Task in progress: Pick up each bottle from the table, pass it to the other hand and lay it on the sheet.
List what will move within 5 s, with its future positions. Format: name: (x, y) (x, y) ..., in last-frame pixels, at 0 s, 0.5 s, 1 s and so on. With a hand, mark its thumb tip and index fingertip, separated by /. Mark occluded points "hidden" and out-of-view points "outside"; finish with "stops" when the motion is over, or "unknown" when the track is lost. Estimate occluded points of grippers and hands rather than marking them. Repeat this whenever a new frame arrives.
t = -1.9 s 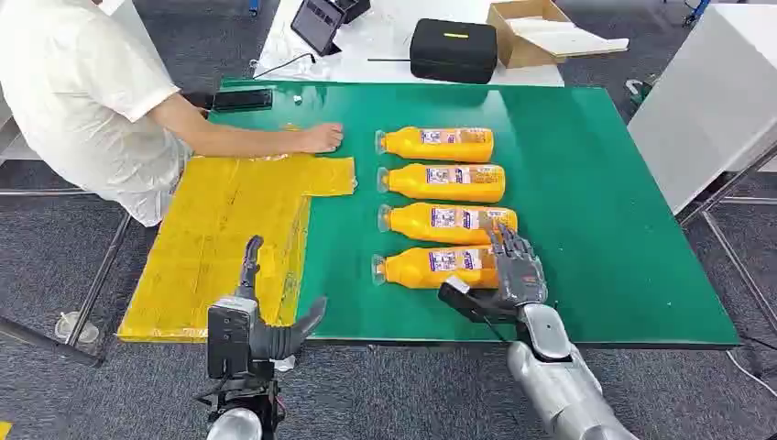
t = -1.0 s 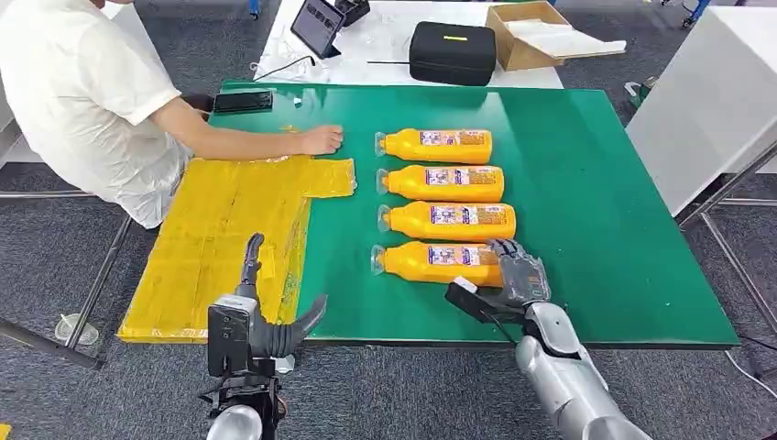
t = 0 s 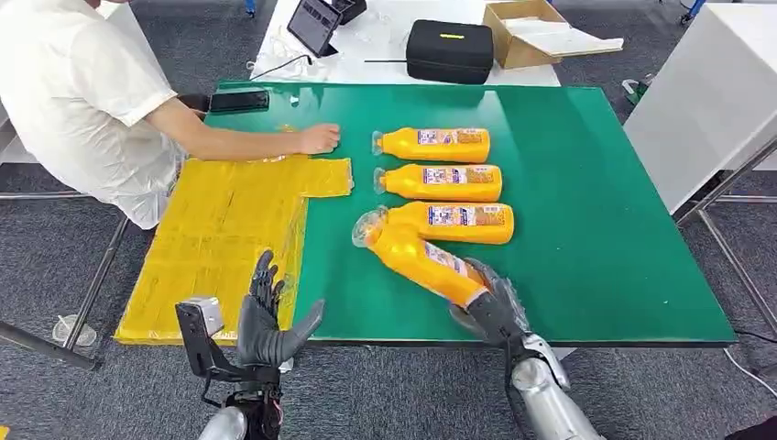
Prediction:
orange detergent bottle: (429, 261) (429, 255) (401, 253) (345, 267) (305, 270) (292, 267) (284, 261) (275, 258) (265, 265) (256, 270) (248, 263)
left robot hand: (321, 301)/(268, 252) (324, 310)/(281, 260) (330, 314)/(291, 261) (342, 306)/(301, 250) (342, 302)/(304, 228) (340, 295)/(314, 225) (332, 284)/(304, 229) (315, 279)/(279, 235) (288, 288)/(256, 246) (266, 293)/(237, 251) (262, 280)/(239, 227)
right robot hand: (453, 308)/(467, 259) (446, 300)/(467, 252) (423, 300)/(442, 248) (378, 313)/(390, 254) (348, 320)/(356, 258) (339, 319)/(345, 257) (332, 334)/(339, 256) (369, 338)/(390, 250) (471, 312)/(526, 237) (542, 289)/(624, 226) (489, 277)/(573, 217)
human hand: (331, 126)/(339, 132) (334, 124)/(341, 130) (334, 123)/(341, 129) (335, 123)/(342, 129) (335, 123)/(342, 129) (334, 123)/(342, 129) (334, 123)/(341, 129) (334, 123)/(341, 129) (335, 123)/(342, 130) (339, 123)/(346, 130) (356, 123)/(365, 131)

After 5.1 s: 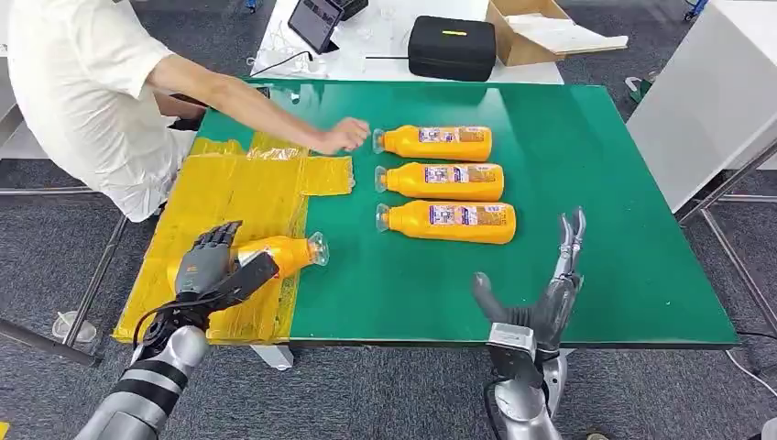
orange detergent bottle: (246, 261) (245, 260) (245, 260) (246, 260) (247, 261) (249, 256) (250, 225) (258, 150) (266, 138) stops
orange detergent bottle: (449, 221) (456, 228) (465, 267) (464, 266) (464, 266) (464, 266) (464, 266) (464, 266) (464, 264) (464, 259) (463, 255)
left robot hand: (261, 277)/(239, 222) (262, 280)/(246, 227) (262, 281)/(248, 228) (264, 277)/(250, 221) (275, 275)/(255, 216) (281, 278)/(223, 215) (288, 280)/(213, 224) (283, 275)/(199, 224) (285, 275)/(202, 225) (289, 274)/(210, 223) (296, 272)/(225, 216)
right robot hand: (478, 275)/(563, 215) (464, 269)/(549, 214) (461, 268)/(545, 218) (453, 274)/(535, 218) (457, 281)/(523, 223) (480, 308)/(492, 244) (505, 314)/(511, 251) (495, 302)/(504, 240) (485, 295)/(499, 235) (486, 283)/(503, 226) (495, 272)/(505, 224)
human hand: (359, 123)/(369, 131) (406, 212)/(413, 230) (407, 234)/(415, 252) (377, 157)/(387, 170) (275, 144)/(279, 156) (214, 215)/(205, 246) (227, 205)/(216, 235) (255, 134)/(243, 152) (273, 107)/(268, 123) (297, 86)/(304, 100) (323, 96)/(331, 107)

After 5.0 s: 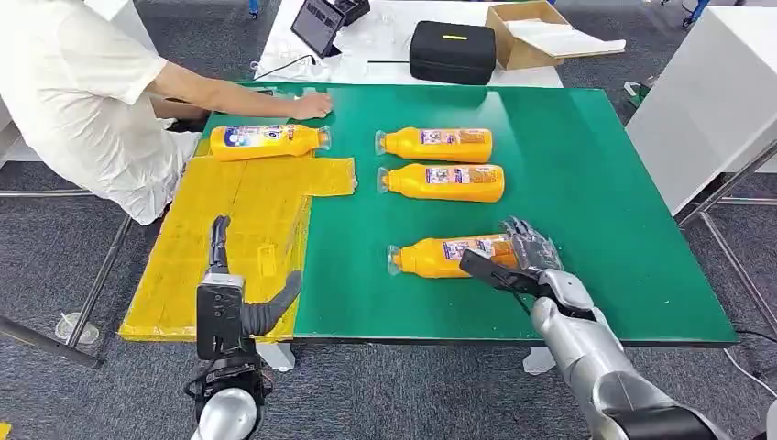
orange detergent bottle: (463, 255) (459, 253) (454, 256) (437, 248) (407, 244) (335, 264) (323, 261) (306, 256) (244, 238) (234, 254) (242, 258)
orange detergent bottle: (442, 182) (442, 182) (442, 182) (442, 182) (443, 184) (449, 198) (453, 244) (455, 264) stops
left robot hand: (296, 272)/(225, 216) (299, 269)/(226, 210) (301, 271)/(229, 210) (332, 302)/(284, 256) (355, 323)/(317, 270) (365, 309)/(323, 258) (355, 294)/(314, 247) (338, 278)/(295, 237) (280, 252)/(206, 228) (249, 280)/(237, 225) (260, 281)/(254, 228)
right robot hand: (495, 272)/(505, 224) (490, 272)/(495, 236) (488, 278)/(492, 239) (457, 292)/(474, 243) (422, 291)/(445, 240) (363, 316)/(372, 255) (348, 319)/(365, 259) (334, 331)/(350, 253) (363, 315)/(402, 241) (478, 259)/(572, 210) (465, 258)/(555, 204)
human hand: (323, 96)/(331, 107) (322, 96)/(329, 107) (340, 85)/(347, 92) (364, 111)/(371, 121) (390, 159)/(395, 175) (414, 178)/(408, 197) (420, 168)/(423, 185) (300, 7)/(291, 1) outside (266, 29)/(266, 19) (309, 67)/(314, 68)

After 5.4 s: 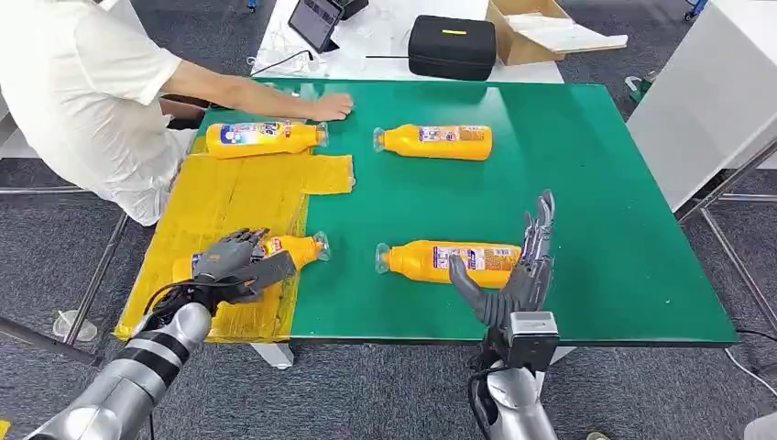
orange detergent bottle: (249, 261) (247, 263) (246, 265) (243, 237) (239, 203) (255, 169) stops
left robot hand: (270, 282)/(267, 230) (273, 287)/(264, 229) (271, 281)/(261, 225) (281, 301)/(260, 232) (295, 327)/(259, 242) (303, 328)/(272, 241) (316, 317)/(287, 228) (319, 315)/(291, 227) (324, 317)/(295, 230) stops
right robot hand: (454, 256)/(541, 198) (446, 262)/(527, 201) (416, 285)/(455, 218) (447, 294)/(465, 229) (495, 298)/(499, 237) (495, 289)/(514, 225) (495, 277)/(509, 227) (493, 278)/(503, 230) (486, 280)/(504, 221) (484, 280)/(505, 222) (472, 281)/(483, 223)
human hand: (344, 97)/(352, 107) (344, 97)/(351, 107) (342, 88)/(348, 99) (301, 135)/(297, 149) (251, 196)/(233, 213) (262, 163)/(250, 176) stops

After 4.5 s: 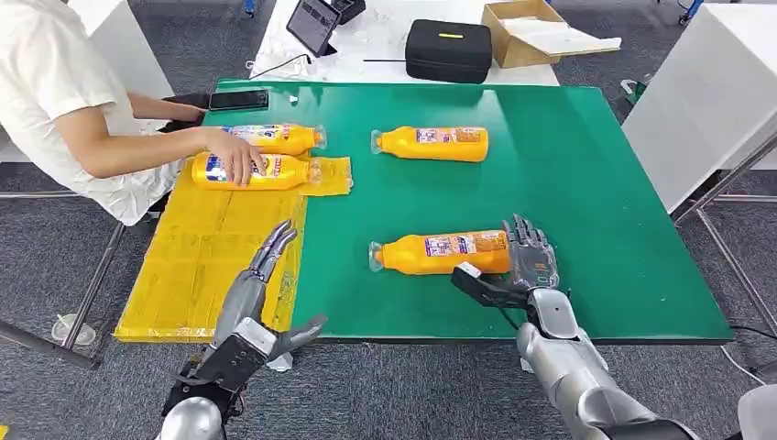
orange detergent bottle: (444, 253) (443, 255) (443, 255) (443, 250) (443, 244) (419, 237) (393, 239) (332, 261) (312, 264) (285, 255) (247, 245)
orange detergent bottle: (436, 143) (436, 143) (436, 143) (436, 143) (436, 143) (434, 143) (451, 195) (458, 252) (455, 263) stops
left robot hand: (325, 318)/(296, 230) (328, 318)/(298, 230) (330, 318)/(300, 230) (331, 316)/(299, 227) (331, 314)/(299, 225) (331, 301)/(283, 231) (344, 310)/(297, 249) (355, 307)/(311, 250) (346, 294)/(305, 242) (318, 263)/(263, 238) (285, 249)/(214, 231)
right robot hand: (484, 280)/(505, 222) (472, 281)/(483, 223) (466, 282)/(473, 224) (464, 275)/(472, 227) (469, 271)/(476, 227) (432, 284)/(450, 237) (401, 290)/(423, 238) (362, 310)/(365, 250) (344, 313)/(344, 251) (323, 330)/(329, 259) (352, 316)/(377, 241)
human hand: (265, 164)/(249, 182) (265, 164)/(249, 182) (266, 159)/(254, 177) (291, 112)/(290, 132) (330, 89)/(335, 105) (385, 119)/(382, 136) (414, 185)/(404, 199) (420, 239)/(403, 254) (424, 204)/(417, 223) (373, 123)/(379, 138) (356, 103)/(364, 117)

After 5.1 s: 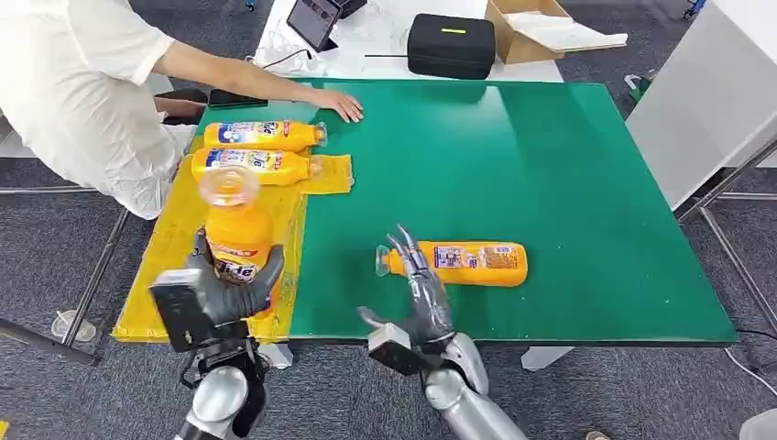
orange detergent bottle: (239, 243) (216, 258) (246, 263) (256, 267) (256, 267) (256, 259) (256, 215) (256, 196) (255, 192) stops
orange detergent bottle: (454, 263) (454, 263) (454, 263) (454, 263) (454, 263) (454, 261) (454, 256) (453, 254) (451, 255) (441, 250) (422, 238)
left robot hand: (278, 247)/(204, 230) (251, 267)/(217, 224) (270, 270)/(264, 231) (272, 282)/(275, 230) (277, 284)/(279, 229) (291, 294)/(286, 234) (303, 307)/(300, 234) (312, 311)/(309, 233) (321, 310)/(315, 231) (330, 306)/(314, 232) (340, 300)/(304, 239)
right robot hand: (361, 311)/(390, 236) (442, 277)/(488, 213) (436, 280)/(488, 216) (422, 284)/(472, 220) (423, 287)/(464, 221) (449, 298)/(466, 235) (472, 285)/(486, 222) (481, 279)/(492, 222) (483, 279)/(488, 228) (469, 280)/(478, 233) (435, 285)/(457, 237)
human hand: (354, 102)/(363, 117) (355, 102)/(362, 117) (356, 104)/(363, 118) (357, 104)/(364, 119) (343, 110)/(348, 125) (284, 144)/(280, 164) (268, 172)/(262, 192) (277, 158)/(274, 176) (303, 115)/(305, 130) (323, 91)/(329, 104) (334, 95)/(340, 106)

